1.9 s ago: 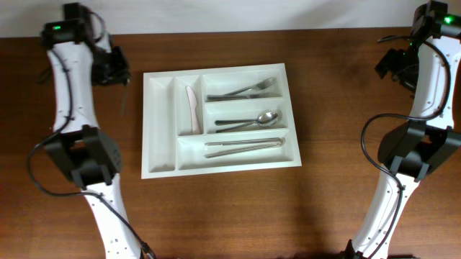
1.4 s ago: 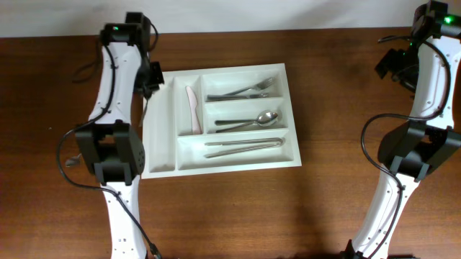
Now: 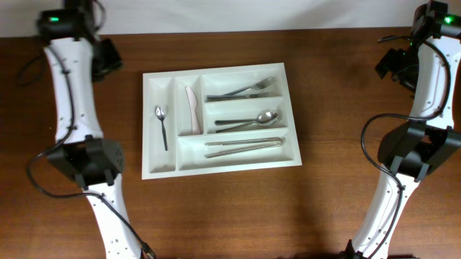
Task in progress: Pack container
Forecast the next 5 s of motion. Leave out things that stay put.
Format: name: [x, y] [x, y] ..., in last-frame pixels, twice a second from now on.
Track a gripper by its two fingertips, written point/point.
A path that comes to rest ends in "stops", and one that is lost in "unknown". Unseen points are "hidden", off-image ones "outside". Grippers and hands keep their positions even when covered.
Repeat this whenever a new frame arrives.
small metal teaspoon: hidden [81, 152] [81, 152] [81, 152] [81, 152] [81, 152] [81, 152] [81, 152] [81, 150] [83, 146] [88, 129]
robot's left gripper: [103, 78]/[118, 70] [73, 85]/[87, 76] [79, 121]/[91, 112] [79, 134]/[89, 123] [68, 166]/[75, 154] [69, 169]/[75, 157] [65, 170]/[74, 155] [69, 171]/[75, 160] [70, 169]/[75, 158] [75, 158]/[75, 158] [77, 141]/[78, 140]

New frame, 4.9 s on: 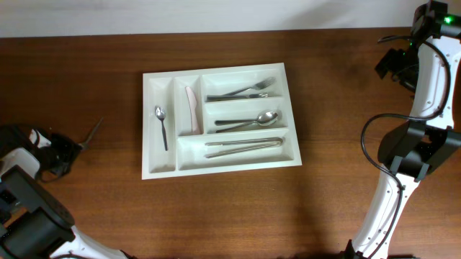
small metal teaspoon: [88, 140] [89, 101] [120, 107] [138, 108] [155, 112] [168, 119] stops
robot's left gripper: [81, 149]/[81, 148] [78, 109]/[78, 108] [113, 113]/[113, 113] [127, 113]/[128, 113] [143, 118]/[143, 118] [133, 119]/[154, 110] [117, 92]/[152, 81] [78, 100]/[116, 85] [69, 117]/[109, 102] [69, 117]/[109, 102] [50, 74]/[89, 50]

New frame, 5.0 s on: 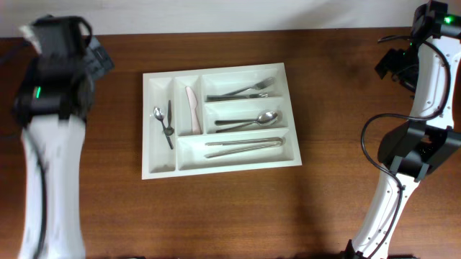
robot's left gripper: [50, 74]/[89, 50] [55, 124]/[93, 98] [90, 151]/[131, 142] [109, 174]/[149, 170] [114, 179]/[153, 176] stops
robot's right gripper: [384, 77]/[414, 96] [384, 77]/[414, 96] [384, 77]/[414, 96] [384, 77]/[414, 96] [384, 77]/[414, 96] [384, 77]/[414, 96] [384, 77]/[414, 96] [347, 67]/[379, 81] [284, 29]/[324, 34] [343, 73]/[387, 86] [342, 136]/[384, 141]

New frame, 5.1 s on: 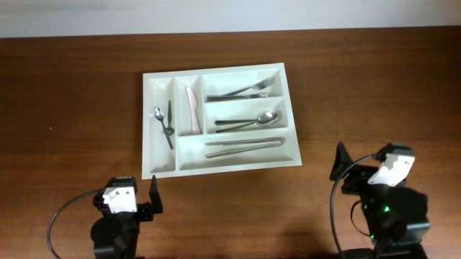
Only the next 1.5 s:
robot's right gripper: [339, 144]/[380, 148] [335, 161]/[373, 164] [325, 171]/[361, 173] [324, 172]/[360, 173]

